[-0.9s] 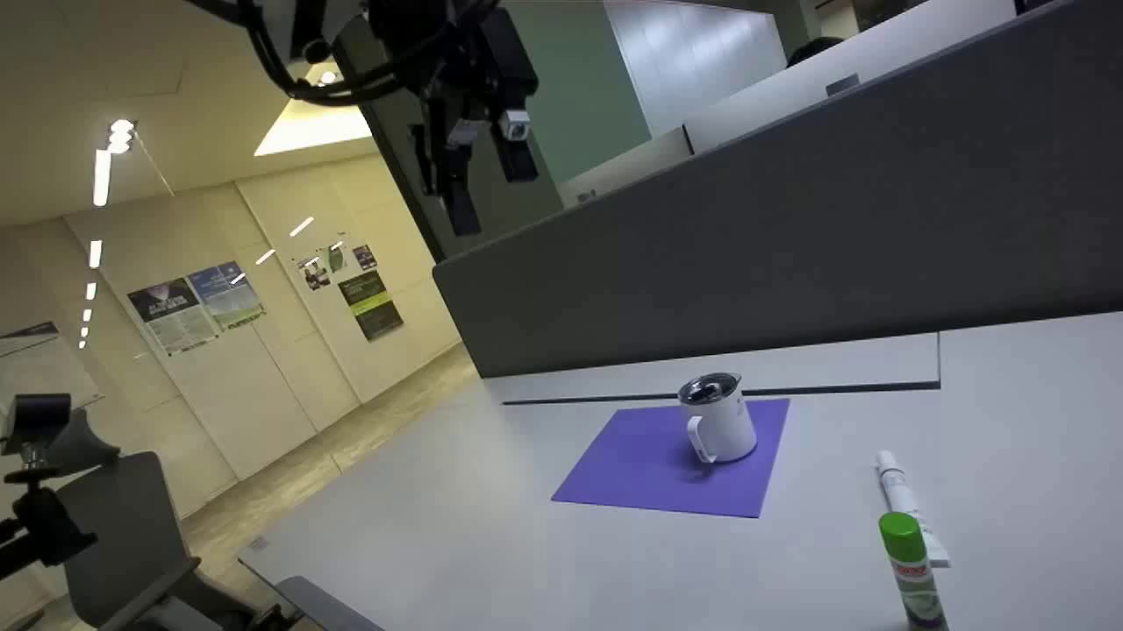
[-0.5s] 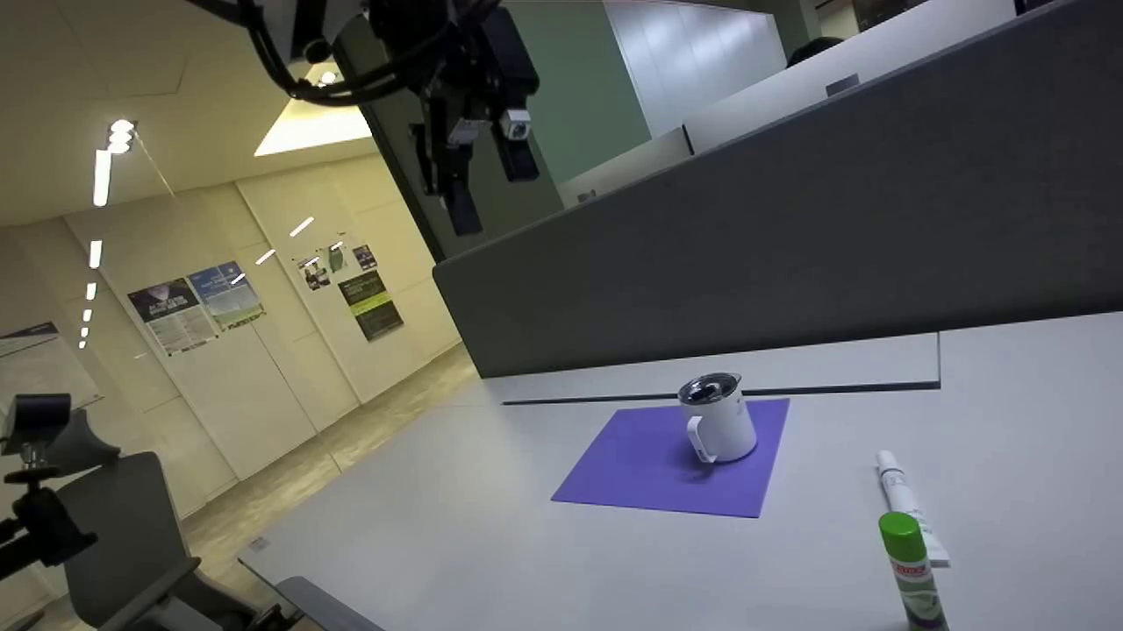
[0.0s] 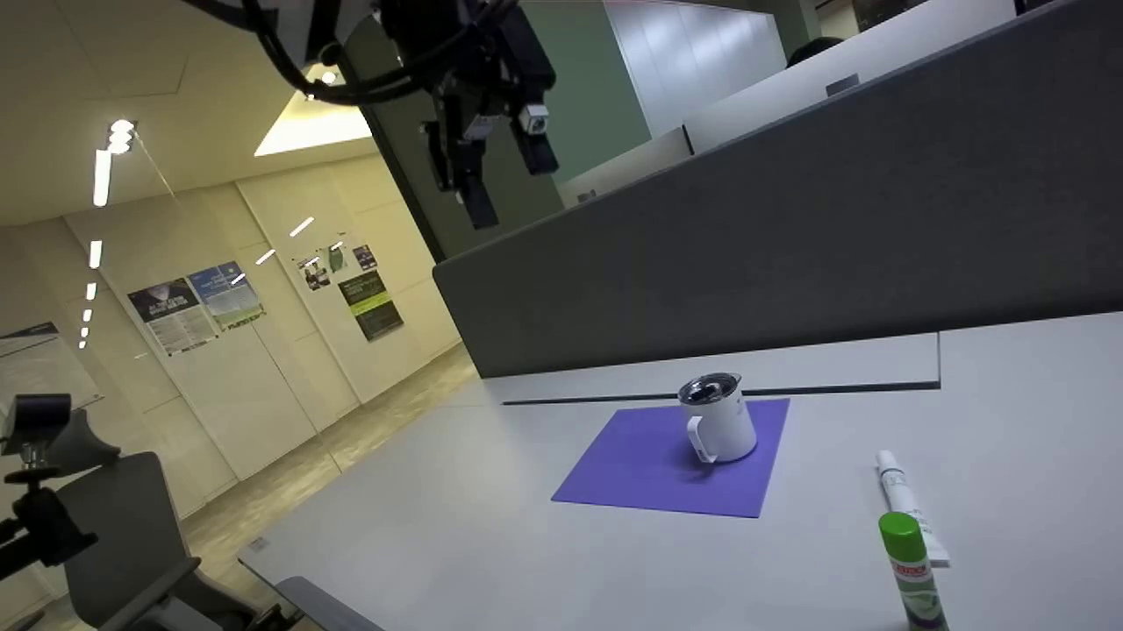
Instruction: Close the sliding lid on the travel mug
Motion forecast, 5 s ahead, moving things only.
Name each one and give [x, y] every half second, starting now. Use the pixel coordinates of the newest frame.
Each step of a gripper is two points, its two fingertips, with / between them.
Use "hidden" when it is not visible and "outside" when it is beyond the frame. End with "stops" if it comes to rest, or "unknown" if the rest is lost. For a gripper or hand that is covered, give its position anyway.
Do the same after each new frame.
black robot gripper: [486, 226]/[546, 172] [562, 213]/[630, 159] [617, 222]/[678, 184] [655, 238]/[685, 222] [669, 246]/[680, 241] [675, 256]/[682, 252] [678, 290]/[685, 287] [686, 340]/[693, 337] [697, 372]/[704, 370] [705, 389]/[712, 388] [698, 391]/[705, 390]

